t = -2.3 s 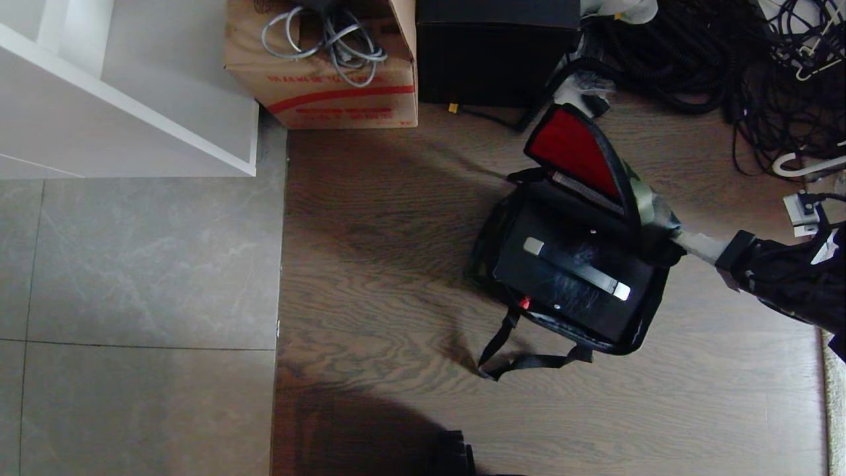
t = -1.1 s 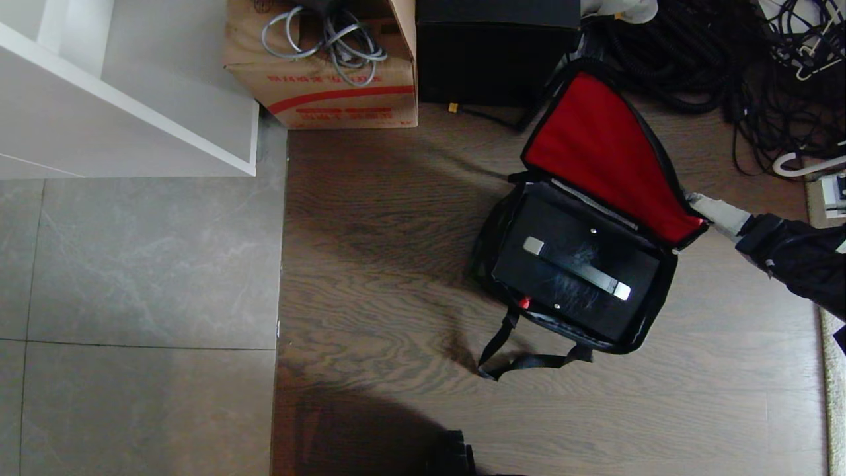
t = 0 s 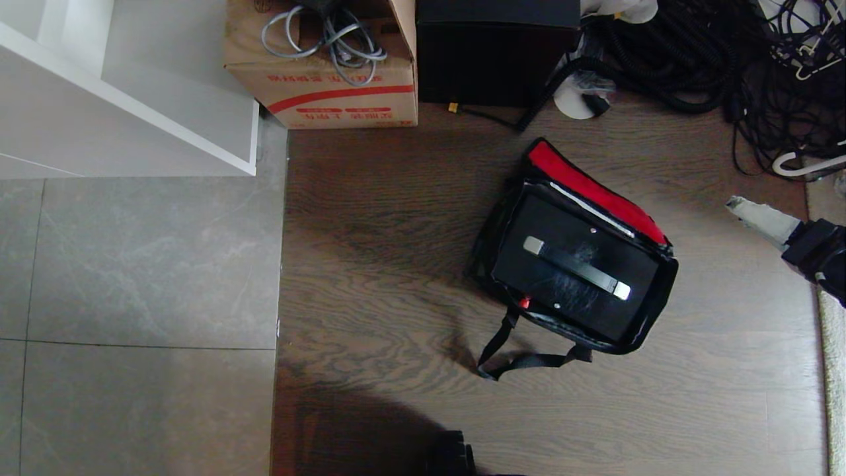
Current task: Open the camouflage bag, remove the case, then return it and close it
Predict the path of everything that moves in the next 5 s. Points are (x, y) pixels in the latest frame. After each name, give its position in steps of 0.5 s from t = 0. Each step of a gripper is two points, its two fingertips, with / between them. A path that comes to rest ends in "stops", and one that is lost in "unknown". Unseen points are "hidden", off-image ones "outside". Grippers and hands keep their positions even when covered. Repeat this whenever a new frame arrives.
robot's right gripper: (725, 205)/(741, 218) (729, 250)/(730, 250) (738, 360)/(738, 360) (819, 462)/(820, 461) (840, 469)/(841, 468) outside outside outside outside outside outside

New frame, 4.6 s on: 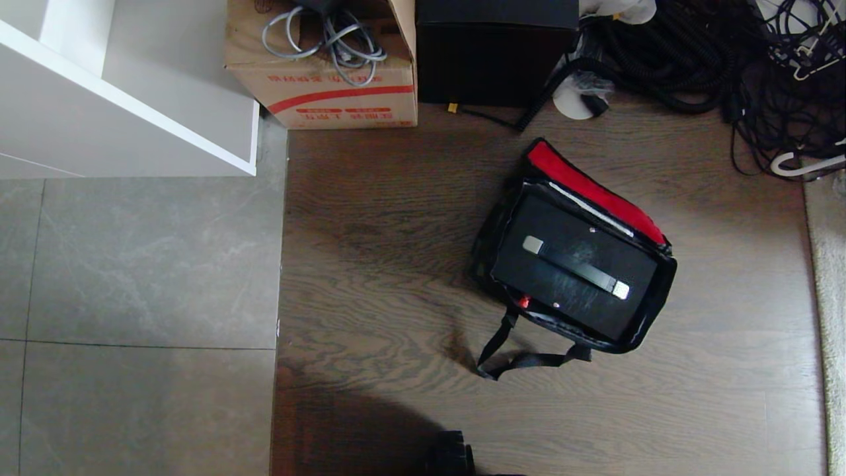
camouflage bag with red lining: (575, 255) (575, 255) (575, 255) (575, 255) (573, 257) (568, 264) (558, 278) (551, 292) (547, 300) (543, 307) (543, 307)
black case with handle: (574, 267) (574, 267) (574, 267) (574, 267) (572, 269) (566, 275) (557, 288) (549, 302) (545, 308) (542, 315) (542, 315)

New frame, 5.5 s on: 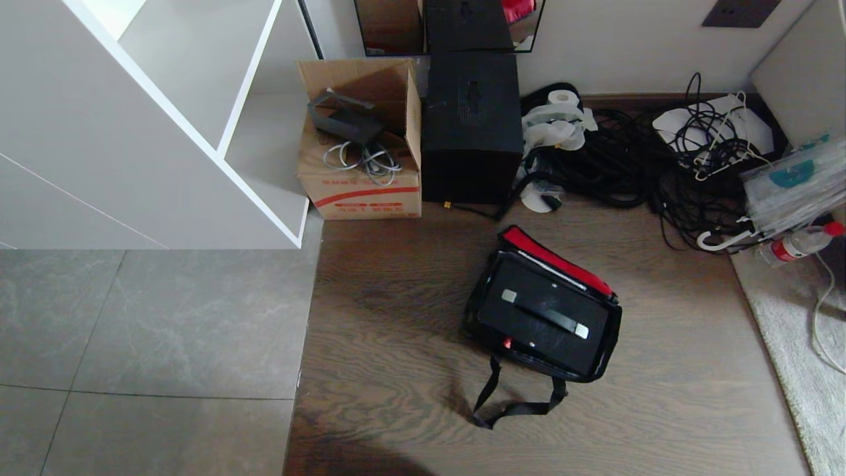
camouflage bag with red lining: (543, 307) (543, 307) (543, 307) (543, 307) (543, 307) (543, 307) (543, 307) (543, 307) (543, 307) (547, 298) (552, 287)
black case with handle: (542, 315) (542, 315) (542, 315) (542, 315) (542, 315) (542, 315) (542, 315) (542, 315) (542, 315) (546, 306) (552, 297)
robot's right gripper: outside outside outside (650, 335)/(651, 336) (579, 331)/(580, 332) (574, 367)/(575, 367) (575, 375)/(576, 375) (570, 369)/(572, 369) (577, 384)/(578, 384) (578, 380)/(579, 380) (576, 375)/(577, 375)

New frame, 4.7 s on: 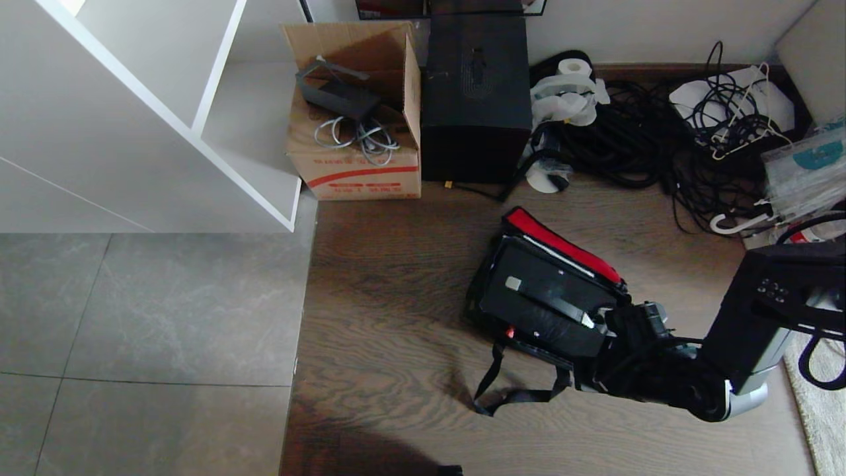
camouflage bag with red lining: (549, 294) (554, 284) (559, 275) (560, 270) (563, 258) stops
black case with handle: (549, 303) (554, 294) (558, 285) (559, 280) (564, 266) stops
robot's right gripper: (577, 378)/(578, 378) (576, 374)/(577, 374) (573, 366)/(575, 366) (572, 340)/(573, 341) (586, 319)/(587, 319) (573, 314)/(574, 314) (569, 291)/(572, 290) (559, 317)/(584, 302) (572, 313)/(609, 284) (594, 303)/(634, 267) (581, 282)/(623, 246)

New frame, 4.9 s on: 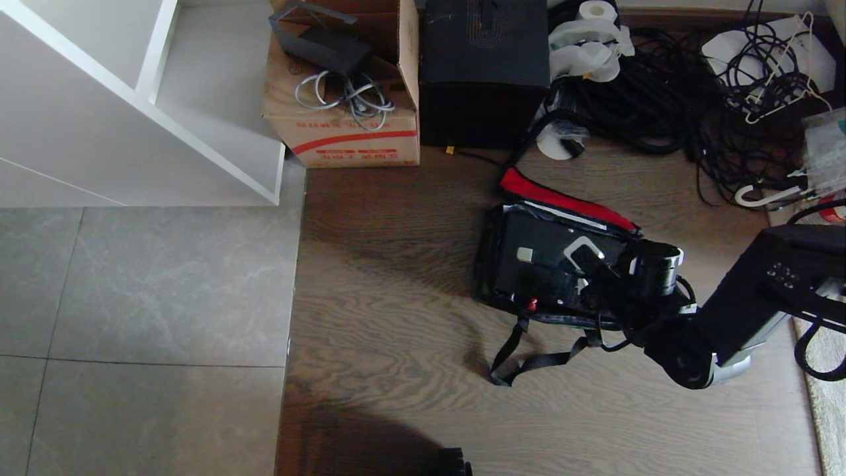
robot's right gripper: (584, 283)/(625, 247) (561, 293)/(603, 255) (567, 300)/(607, 257) (561, 315)/(599, 273) (562, 303)/(599, 260) (574, 305)/(606, 261) (577, 283)/(610, 240) (572, 283)/(605, 240) (570, 278)/(604, 236) (575, 259)/(612, 219) (577, 255)/(613, 218)

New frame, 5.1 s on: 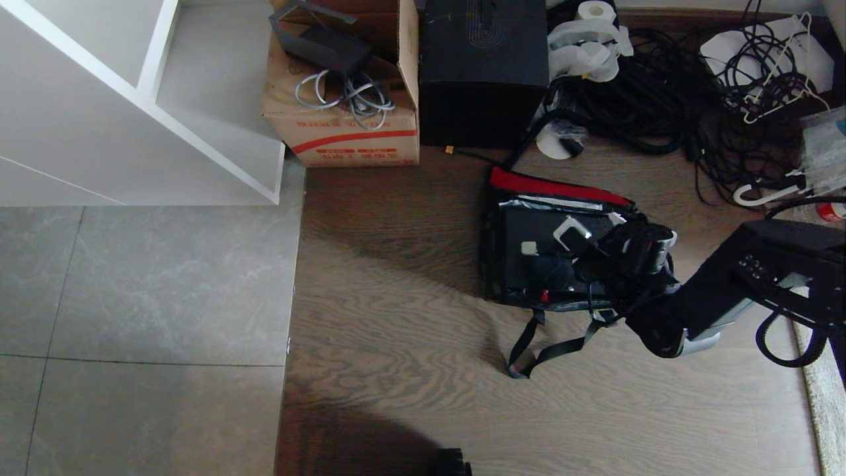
camouflage bag with red lining: (564, 246) (565, 247) (575, 263) (574, 269) (573, 275) (573, 280) (575, 274) (576, 272) (576, 272) (576, 273) (583, 265)
black case with handle: (570, 254) (570, 255) (578, 271) (578, 274) (579, 277) (579, 280) (582, 272) (583, 270) (583, 271) (583, 273) (589, 266)
robot's right gripper: (578, 255)/(610, 222) (588, 252)/(593, 248) (588, 286)/(592, 281) (586, 317)/(590, 311) (573, 311)/(591, 289) (576, 285)/(601, 260) (579, 277)/(609, 249) (582, 273)/(612, 242) (585, 271)/(606, 247) (594, 265)/(598, 261) (599, 247)/(603, 243)

